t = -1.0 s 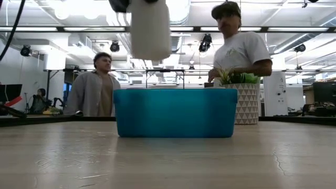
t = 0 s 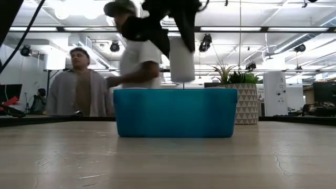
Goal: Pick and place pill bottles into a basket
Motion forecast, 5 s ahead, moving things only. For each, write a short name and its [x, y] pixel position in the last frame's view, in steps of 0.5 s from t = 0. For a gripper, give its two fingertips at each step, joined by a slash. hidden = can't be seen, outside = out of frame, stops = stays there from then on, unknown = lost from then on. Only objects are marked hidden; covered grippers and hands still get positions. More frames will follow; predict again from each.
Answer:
white pill bottle: [182, 57] [179, 82] [176, 98] [174, 100] hidden hidden hidden hidden hidden hidden hidden
robot's left gripper: [174, 60]/[188, 51] [168, 87]/[183, 83] [169, 97]/[183, 94] [168, 99]/[187, 95] [166, 95]/[189, 90] [165, 66]/[186, 53] [159, 3]/outside outside outside outside outside

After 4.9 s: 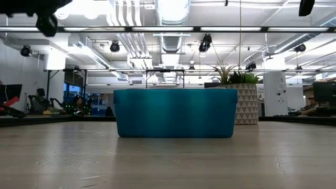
robot's left gripper: outside outside outside [61, 36]/[61, 36] [64, 50]/[64, 50] [64, 57]/[64, 57] [64, 60]/[64, 60] stops
robot's right gripper: outside outside outside outside outside outside [292, 26]/[292, 26] [290, 28]/[290, 28] stops

